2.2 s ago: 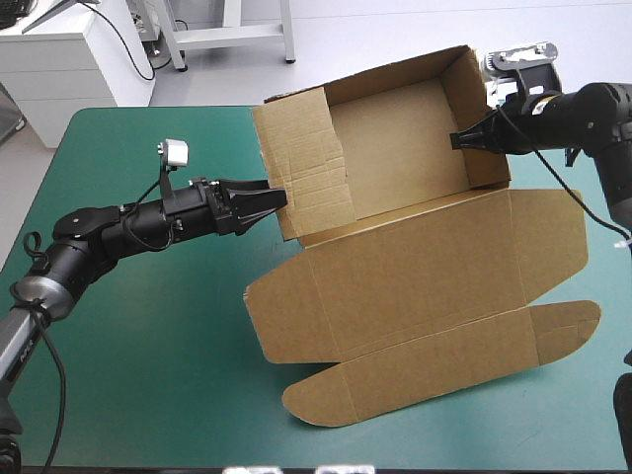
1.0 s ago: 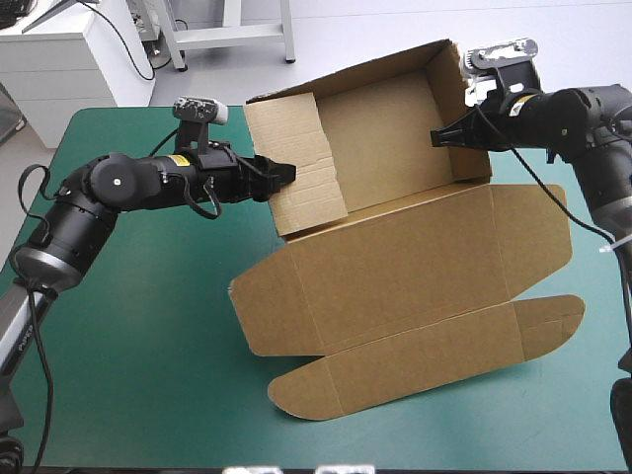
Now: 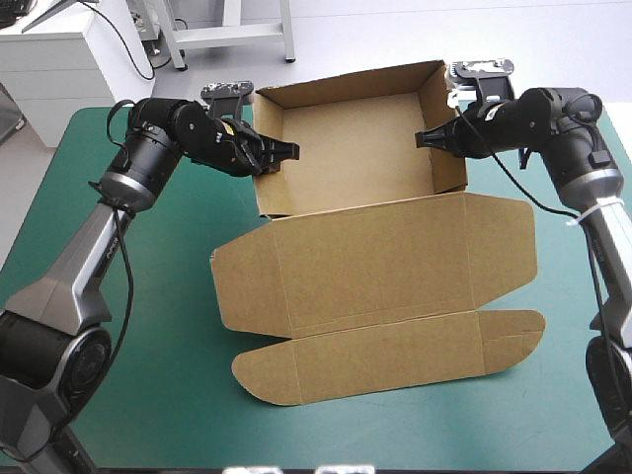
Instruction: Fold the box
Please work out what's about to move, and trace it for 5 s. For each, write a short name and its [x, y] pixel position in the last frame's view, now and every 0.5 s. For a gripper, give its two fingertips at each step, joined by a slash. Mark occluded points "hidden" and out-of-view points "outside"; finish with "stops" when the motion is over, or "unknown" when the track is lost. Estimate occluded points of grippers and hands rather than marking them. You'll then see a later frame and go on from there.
brown cardboard box: [371, 240] [364, 278] [366, 287] [366, 292] [366, 296] [362, 297] [358, 298] [357, 298] [357, 298] [357, 298] [365, 296]
left gripper: [275, 170]/[263, 172] [279, 196]/[269, 196] [283, 203]/[275, 202] [286, 206]/[278, 205] [289, 208]/[281, 207] [278, 190]/[265, 189] [265, 172]/[248, 171] [212, 232]/[195, 236] [162, 297]/[146, 305] [149, 356]/[134, 367] [150, 354]/[135, 364]
right gripper: [439, 151]/[451, 150] [435, 190]/[445, 189] [437, 200]/[445, 199] [439, 207]/[447, 206] [440, 213]/[448, 212] [432, 198]/[446, 196] [423, 182]/[443, 179] [424, 180]/[443, 177] [424, 180]/[444, 177] [418, 196]/[439, 193] [422, 202]/[436, 199]

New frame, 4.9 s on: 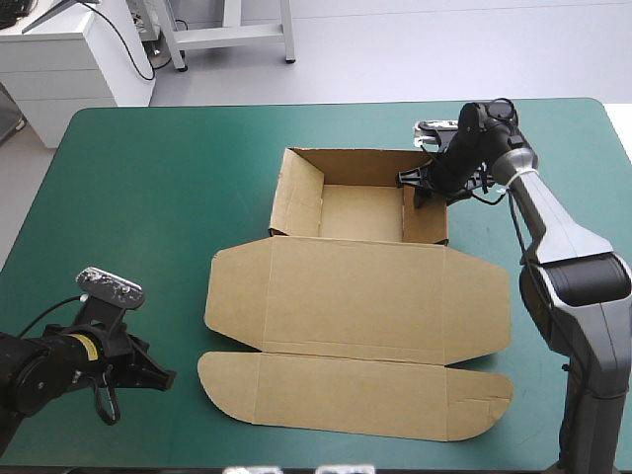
brown cardboard box: [357, 298] [413, 281] [502, 258] [547, 261] [555, 266] [559, 261] stops
left gripper: [150, 354]/[135, 364] [150, 354]/[135, 364] [150, 354]/[135, 364] [150, 354]/[135, 364] [150, 354]/[135, 364] [150, 353]/[136, 364] [153, 345]/[139, 358] [161, 330]/[148, 345] [163, 324]/[150, 339] [157, 349]/[143, 363] [160, 374]/[144, 387]
right gripper: [417, 206]/[431, 203] [460, 174]/[471, 172] [562, 158]/[572, 157] outside outside outside [591, 132]/[611, 134] [523, 159]/[543, 160] [523, 227]/[541, 235] [513, 305]/[532, 318] [512, 366]/[531, 380]

